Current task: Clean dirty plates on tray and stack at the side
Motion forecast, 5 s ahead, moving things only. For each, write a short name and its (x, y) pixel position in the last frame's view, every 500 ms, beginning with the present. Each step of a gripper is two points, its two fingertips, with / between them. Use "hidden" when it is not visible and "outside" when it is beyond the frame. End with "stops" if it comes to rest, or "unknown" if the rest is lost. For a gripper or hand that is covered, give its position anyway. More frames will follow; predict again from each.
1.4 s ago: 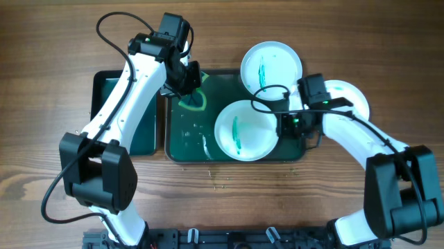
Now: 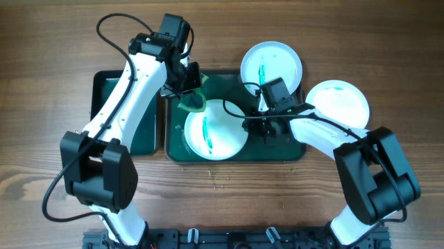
white plate with green smear: (216, 129) (216, 124) (215, 122) (216, 122) (216, 119) (216, 117) (212, 118) (212, 119) (217, 111) (210, 119) (212, 119)
green and yellow sponge: (193, 95) (198, 112) (208, 123) (219, 124) (219, 122) (219, 119) (212, 120) (212, 119) (217, 111) (206, 119) (209, 120)
robot's left gripper: (194, 92)/(194, 91) (199, 107)/(199, 107) (207, 120)/(207, 120) (218, 125)/(218, 125) (216, 122)/(216, 122) (225, 117)/(225, 117) (206, 120)/(206, 119) (210, 119)/(210, 119) (217, 109)/(217, 109) (200, 120)/(200, 120) (212, 119)/(212, 119)

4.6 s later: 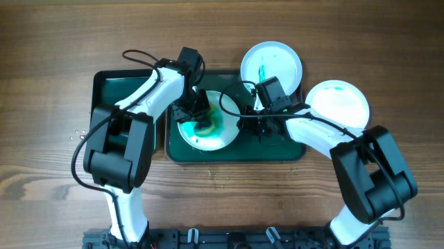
white plate with green smear: (209, 120) (212, 119) (213, 118) (230, 120) (253, 111) (266, 92) (249, 95) (224, 112) (213, 120) stops
green and yellow sponge: (204, 120) (210, 120) (187, 88) stops
robot's left gripper: (200, 121)/(200, 121) (211, 118)/(211, 118) (188, 84)/(188, 84) stops
robot's right gripper: (239, 125)/(240, 125) (242, 125)/(242, 125) (243, 125)/(243, 125) (260, 124)/(261, 124) (287, 111)/(287, 111) (294, 99)/(295, 99) (280, 98)/(280, 98) (253, 123)/(253, 123) (232, 119)/(249, 120) (232, 109)/(244, 106) (237, 112)/(237, 112)

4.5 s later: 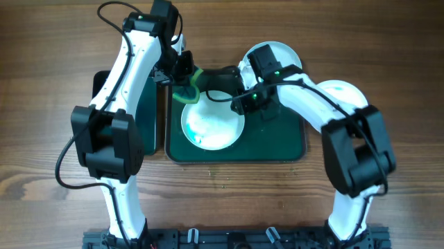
white plate with green smear: (213, 120) (210, 120) (210, 109) (211, 111) (211, 113) (212, 111) (212, 107) (212, 109) (212, 109) stops
green and yellow sponge: (188, 86) (188, 87) (191, 91) (198, 107) (203, 117) (206, 119) (195, 104) (199, 107) (202, 103) (200, 102) (199, 100)
robot's left gripper: (188, 83)/(189, 83) (188, 83)/(188, 83) (193, 87)/(193, 87) (198, 102)/(198, 102) (203, 114)/(204, 114) (205, 122)/(205, 122) (195, 98)/(195, 98) (211, 106)/(211, 106) (192, 102)/(192, 102) (200, 108)/(200, 108) (208, 102)/(208, 102)
robot's right gripper: (232, 109)/(244, 106) (237, 112)/(237, 112) (238, 120)/(239, 120) stops

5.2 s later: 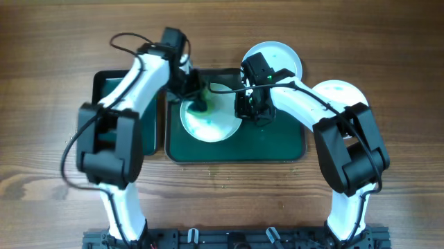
white plate with green smear: (211, 113) (219, 124) (246, 105) (252, 98) (250, 109) (285, 114) (331, 109) (338, 109) stops
green and yellow sponge: (198, 99) (178, 68) (176, 70) (174, 71) (171, 73) stops
robot's left gripper: (199, 98)/(199, 98) (175, 68)/(175, 68) (173, 71)/(173, 71) (172, 71)/(172, 71) (169, 73)/(169, 73) stops
robot's right gripper: (240, 117)/(240, 117) (250, 117)/(250, 117) (274, 99)/(274, 98) (279, 85)/(279, 85) (272, 105)/(272, 105) (341, 93)/(341, 93) (372, 118)/(372, 118) (348, 108)/(358, 115) (299, 69)/(315, 73) (284, 87)/(294, 91) (290, 88)/(296, 91)

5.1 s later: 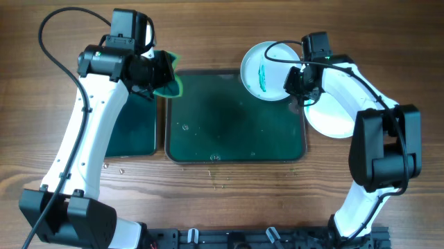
white plate with green smear: (271, 71) (266, 78) (245, 109) (240, 123) (237, 127) (234, 121) (230, 114) (228, 111) stops
green and yellow sponge: (169, 75) (169, 75) (169, 75) (169, 75) (169, 75) (169, 75) (176, 83) (185, 91) (190, 94) stops
robot's left gripper: (167, 75)/(167, 75) (167, 75)/(167, 75) (167, 75)/(167, 75) (167, 75)/(167, 75) (167, 75)/(167, 75) (167, 75)/(167, 75) (172, 82)/(172, 82) (185, 88)/(185, 88) (191, 92)/(191, 92) stops
robot's right gripper: (291, 90)/(295, 91) (292, 94)/(293, 94) (274, 115)/(275, 115) (256, 106)/(272, 102) (260, 112)/(265, 110) (260, 116)/(261, 116) (259, 116)/(259, 116) (256, 116)/(256, 116) stops

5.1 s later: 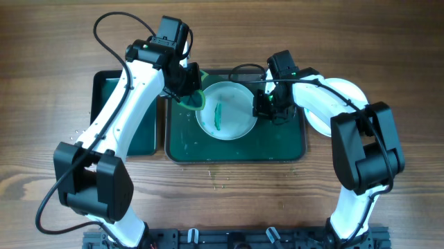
green and yellow sponge: (193, 92) (194, 94) (199, 95) (205, 98) (210, 97) (214, 98) (226, 113) (213, 116) (228, 105) (216, 110) (219, 118)
robot's left gripper: (193, 89)/(193, 89) (195, 91)/(195, 91) (200, 92)/(200, 92) (205, 95)/(205, 95) (210, 92)/(210, 92) (216, 95)/(216, 95) (224, 113)/(225, 113) (210, 116)/(210, 116) (227, 104)/(228, 104) (213, 108)/(213, 108) (220, 115)/(220, 115)

